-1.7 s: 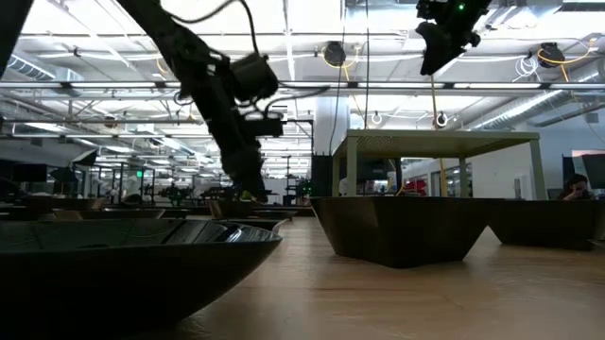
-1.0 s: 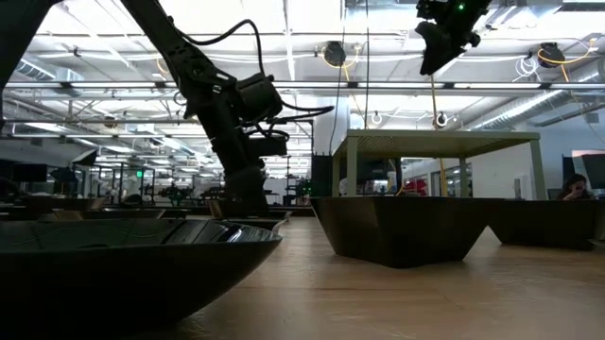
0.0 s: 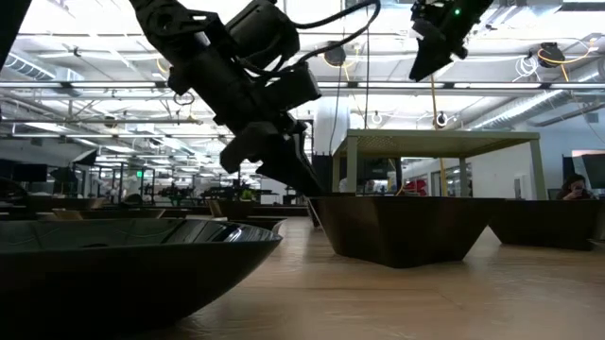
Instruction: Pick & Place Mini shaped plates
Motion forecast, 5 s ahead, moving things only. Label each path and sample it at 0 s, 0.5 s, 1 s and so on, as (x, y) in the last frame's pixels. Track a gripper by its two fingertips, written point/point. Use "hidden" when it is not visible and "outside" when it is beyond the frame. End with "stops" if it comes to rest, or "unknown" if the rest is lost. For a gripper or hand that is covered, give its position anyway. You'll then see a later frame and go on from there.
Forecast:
small black square dish: (327, 220) (326, 221) (325, 222) (325, 222) (328, 211) (342, 156) (356, 100) (378, 82) (409, 118) (407, 126) (406, 129)
robot's left gripper: (322, 191)/(322, 191) (329, 172)/(331, 171) (297, 61)/(304, 44) outside outside outside outside outside (251, 6)/outside (249, 13)/(257, 5) (249, 15)/(257, 7)
robot's right gripper: (411, 81)/(416, 83) (404, 96)/(405, 99) (368, 100)/(368, 108) (349, 168)/(351, 175) (327, 215)/(329, 213) (330, 223)/(331, 222) (323, 92)/(323, 92) (391, 79)/(391, 79) (410, 116)/(410, 116) (412, 121)/(412, 121) (412, 125)/(412, 125)

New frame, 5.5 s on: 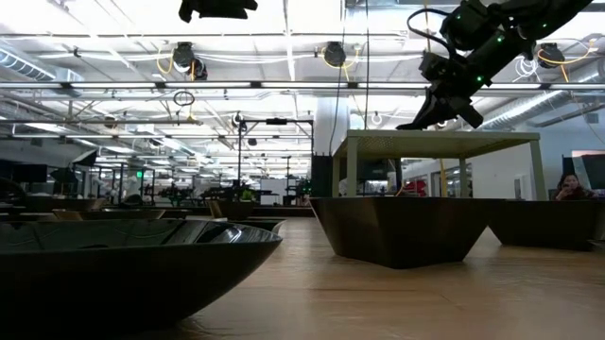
small black faceted bowl: (109, 223) (109, 223) (109, 223) (109, 223) (109, 223) (109, 223) (109, 223) (174, 179) (240, 136) (301, 68) (293, 67)
robot's left gripper: (249, 15)/(257, 7) (249, 15)/(257, 7) (249, 15)/(257, 7) (244, 47)/(253, 36) (145, 160)/(158, 154) (112, 183)/(126, 183) (78, 216)/(92, 215) (106, 224)/(107, 224) (220, 137)/(220, 136) (281, 80)/(282, 80) (275, 76)/(275, 76)
robot's right gripper: (414, 126)/(414, 126) (413, 126)/(413, 126) (414, 127)/(412, 124) (405, 68)/(405, 68) (401, 32)/(403, 34) (402, 40)/(403, 41) (402, 41)/(404, 43) (402, 41)/(404, 43) (400, 45)/(402, 54) (367, 43)/(367, 57) (331, 54)/(338, 66)

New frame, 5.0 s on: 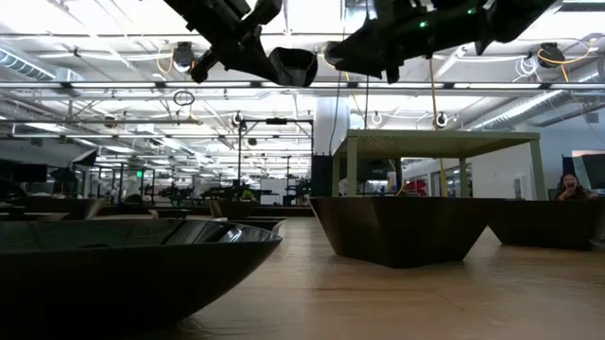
small black faceted bowl: (293, 67) (302, 49) (307, 46) (310, 47) (359, 56) (419, 66) (431, 85) (443, 104) (449, 118) hidden hidden
robot's left gripper: (275, 76)/(275, 76) (286, 58)/(286, 58) (289, 53)/(289, 53) (290, 49)/(297, 41) (293, 34)/(308, 9) (293, 32)/(309, 6) (293, 33)/(309, 6) (292, 36)/(309, 11) (290, 39)/(307, 16) (290, 39)/(306, 17) (251, 109)/(272, 96)
robot's right gripper: (331, 54)/(338, 66) (324, 53)/(332, 67) (327, 57)/(333, 65) (330, 61)/(330, 61) (359, 66)/(359, 66) (439, 67)/(439, 67) (465, 90)/(465, 90) (463, 106)/(463, 106) (461, 111)/(461, 111) (456, 113)/(459, 112) (460, 89)/(466, 88)

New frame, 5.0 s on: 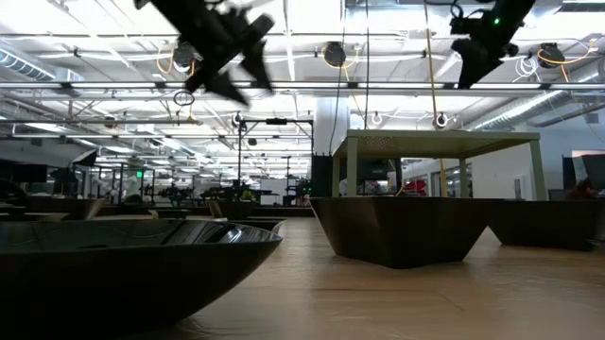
small black square dish: (17, 229) (17, 229) (17, 229) (17, 229) (102, 210) (181, 160) (259, 102) (276, 87) (279, 86) (281, 87) (294, 98)
robot's left gripper: (251, 109)/(272, 96) (86, 174)/(104, 174) (1, 206)/outside (20, 227)/outside (63, 226)/(62, 226) (233, 123)/(233, 123) (268, 87)/(267, 87) (270, 84)/(270, 83) (268, 83)/(268, 82) (268, 86)/(267, 84) (284, 77)/(281, 56)
robot's right gripper: (460, 89)/(466, 88) (457, 78)/(463, 78) (450, 71)/(455, 72) (450, 71)/(455, 72) (450, 71)/(455, 72) (408, 36)/(406, 43) (358, 34)/(352, 42) (311, 59)/(304, 67) (293, 63)/(286, 72) (291, 66)/(291, 67) (291, 68)/(291, 68)

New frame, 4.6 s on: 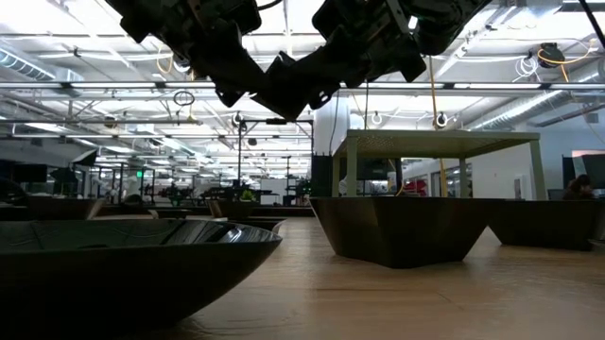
small black square dish: (282, 87) (297, 100) (331, 87) (382, 90) (405, 111) (409, 127) (408, 130) (407, 130) hidden hidden hidden
robot's left gripper: (271, 87)/(270, 83) (289, 73)/(285, 47) (294, 73)/(306, 54) (296, 64)/(307, 46) (296, 64)/(307, 46) (296, 64)/(307, 46) (296, 64)/(307, 46) (296, 65)/(307, 46) (295, 65)/(307, 46) (160, 159)/(175, 132) outside
robot's right gripper: (292, 66)/(292, 66) (292, 72)/(292, 73) (331, 74)/(331, 74) (394, 89)/(394, 89) (402, 120)/(402, 120) (411, 127)/(411, 127) (409, 127)/(409, 127) (410, 127)/(409, 127) (412, 122)/(409, 119) (398, 76)/(398, 75) (397, 75)/(397, 74)

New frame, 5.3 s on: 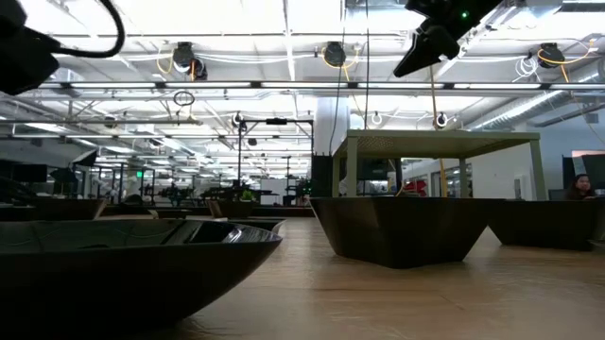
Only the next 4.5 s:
small black rounded dish: hidden hidden hidden (111, 196) (189, 179) (255, 164) (263, 182) (272, 206) (282, 216) (282, 216)
robot's left gripper: outside outside outside (66, 175)/(66, 175) (213, 161)/(213, 161) (265, 135)/(265, 135) (264, 175)/(264, 175) (266, 175)/(268, 174) (266, 120)/(275, 107) (251, 40)/(256, 17)
robot's right gripper: (396, 75)/(396, 74) (395, 73)/(395, 72) (391, 68)/(392, 67) (391, 68)/(392, 67) (391, 73)/(391, 72) (380, 74)/(380, 74) (360, 72)/(359, 73) (357, 82)/(356, 84) (340, 101)/(339, 103) (308, 166)/(304, 165)

